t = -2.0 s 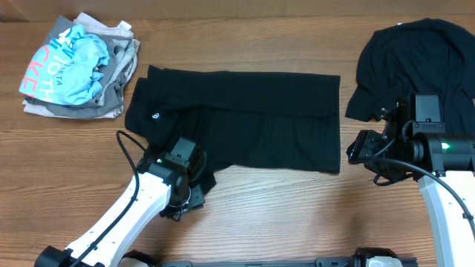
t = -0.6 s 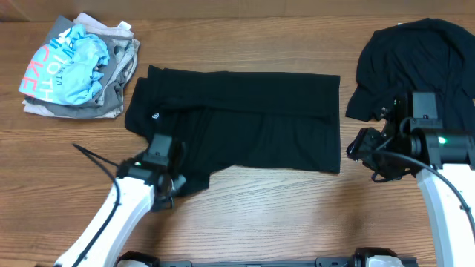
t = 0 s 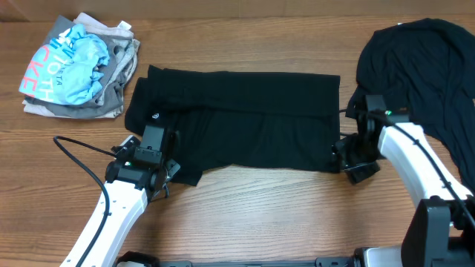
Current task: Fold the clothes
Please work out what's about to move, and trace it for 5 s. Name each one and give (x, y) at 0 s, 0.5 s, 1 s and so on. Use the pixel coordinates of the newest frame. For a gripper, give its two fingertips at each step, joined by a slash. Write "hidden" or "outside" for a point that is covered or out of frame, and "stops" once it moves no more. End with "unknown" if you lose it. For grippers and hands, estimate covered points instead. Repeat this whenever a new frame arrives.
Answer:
black shirt with small white logo: (234, 121) (234, 121) (234, 127) (237, 122) (240, 116) (239, 115) (237, 115) (235, 114) (234, 114) (238, 114) (263, 115)
robot's left gripper: (157, 173)/(157, 173) (156, 172)/(156, 172) (150, 175)/(150, 175) (147, 152)/(147, 152) (153, 114)/(153, 114) (148, 100)/(152, 97) (129, 103)/(164, 88) (118, 94)/(159, 87) (115, 98)/(156, 92) stops
robot's right gripper: (336, 164)/(349, 181) (326, 169)/(332, 177) (337, 185)/(337, 185) (342, 167)/(342, 167) (341, 138)/(341, 138) (336, 126)/(338, 128) (323, 109)/(356, 119) (318, 120)/(344, 122) (325, 118)/(350, 121) (314, 129)/(317, 130) (362, 122)/(363, 123)

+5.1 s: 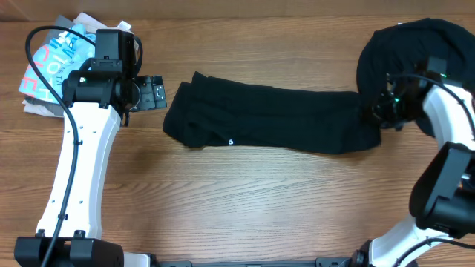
black shirt with small white logo: (269, 116) (241, 114) stops
robot's left gripper: (115, 101)/(156, 95) (115, 101)/(156, 95) (119, 103)/(159, 97) (119, 102)/(159, 96) (119, 100)/(159, 94) (119, 100)/(159, 94) (119, 99)/(159, 93) (119, 99)/(159, 93) (119, 99)/(159, 93) (119, 99)/(159, 93) (158, 105)/(192, 108)
robot's right gripper: (357, 117)/(358, 118) (293, 116)/(297, 116) (276, 114)/(291, 115) (294, 103)/(312, 106) (299, 105)/(314, 108) (295, 97)/(296, 97) (245, 100)/(264, 101) (278, 130)/(291, 130) (276, 137)/(276, 137) (233, 151)/(262, 147) (283, 101)/(317, 106)

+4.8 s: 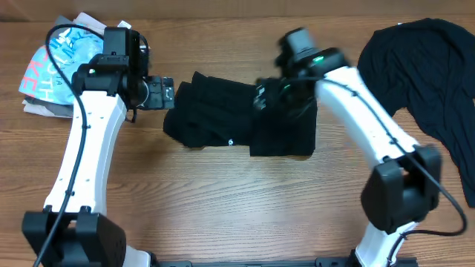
black shirt with small white logo: (240, 115) (240, 115) (240, 115) (240, 116) (239, 118) (239, 118) (239, 118) (239, 118) (240, 118) (238, 119) (215, 114)
robot's left gripper: (131, 99)/(170, 97) (169, 108)/(196, 114) (168, 103)/(192, 110) (174, 105)/(192, 110) (167, 109)/(178, 110) (177, 108)/(198, 111) (162, 102)/(190, 110) (169, 108)/(195, 115) (182, 112)/(193, 114) (188, 121)/(188, 121) (158, 101)/(159, 101)
robot's right gripper: (257, 108)/(290, 111) (288, 101)/(322, 103) (289, 101)/(323, 103) (289, 100)/(323, 102) (290, 104)/(324, 105) (290, 104)/(324, 106) (289, 103)/(323, 104) (289, 102)/(323, 104) (290, 103)/(325, 104) (292, 105)/(316, 107) (276, 109)/(276, 109)

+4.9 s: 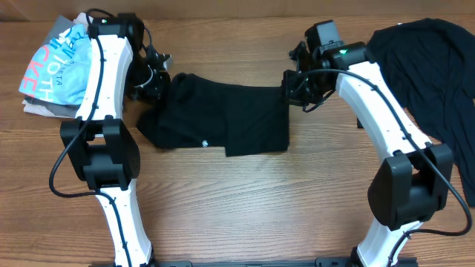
black shirt with small white logo: (217, 115) (206, 111) (220, 114) (235, 117) (244, 118) (244, 117) (245, 116) (247, 117) (249, 117) stops
robot's left gripper: (163, 104)/(163, 104) (162, 98)/(163, 98) (213, 94)/(213, 94) (254, 96)/(258, 97) (252, 83)/(279, 86) (175, 65)/(209, 59) (168, 66)/(203, 63) (165, 67)/(201, 64) stops
robot's right gripper: (281, 104)/(281, 104) (264, 126)/(264, 126) (263, 134)/(263, 134) (263, 132)/(263, 132) (325, 61)/(332, 64) (274, 107)/(294, 107) (243, 124)/(265, 114) (275, 137)/(277, 136) (269, 100)/(295, 100) (280, 93)/(281, 93) (287, 86)/(288, 86)

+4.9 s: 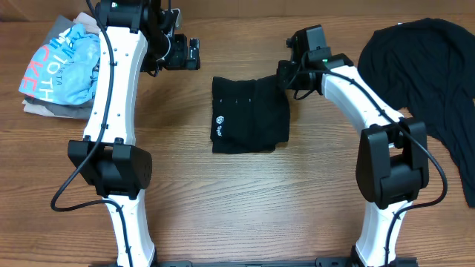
black shirt with small white logo: (250, 114) (251, 115) (251, 115) (246, 116) (206, 109) (180, 104) (180, 104) (180, 104) (170, 101) (168, 85) (162, 65)
robot's left gripper: (164, 68)/(200, 65) (161, 69)/(197, 67) (210, 107)/(242, 112) (202, 115)/(233, 122) (152, 111)/(185, 113) (148, 80)/(185, 84) (208, 90)/(242, 98) (192, 103)/(222, 113) (185, 109)/(187, 109) (172, 87)/(173, 88) (120, 38)/(122, 38)
robot's right gripper: (282, 81)/(282, 81) (286, 91)/(318, 96) (329, 82)/(362, 94) (328, 82)/(362, 94) (328, 82)/(362, 94) (328, 82)/(362, 94) (328, 81)/(362, 93) (328, 81)/(362, 93) (328, 79)/(362, 91) (328, 80)/(362, 92) (328, 83)/(362, 95)

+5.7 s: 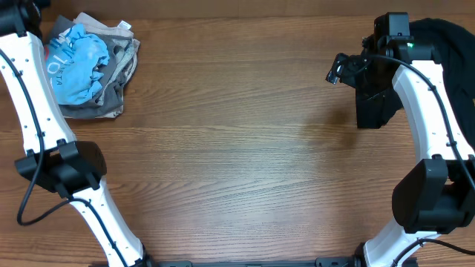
robot's left gripper: outside (47, 43)/(48, 43) (86, 53)/(121, 59) (44, 34)/(86, 33) (56, 61)/(90, 57) (41, 53)/(80, 49) (21, 39)/(68, 36) stops
robot's right gripper: (328, 83)/(361, 96) (328, 83)/(361, 95) (328, 83)/(361, 95) (328, 81)/(361, 94) (325, 81)/(358, 93) (346, 44)/(385, 55) (369, 29)/(418, 38) (368, 25)/(416, 32) (383, 37)/(438, 37) (347, 132)/(389, 129) (349, 144)/(392, 140)

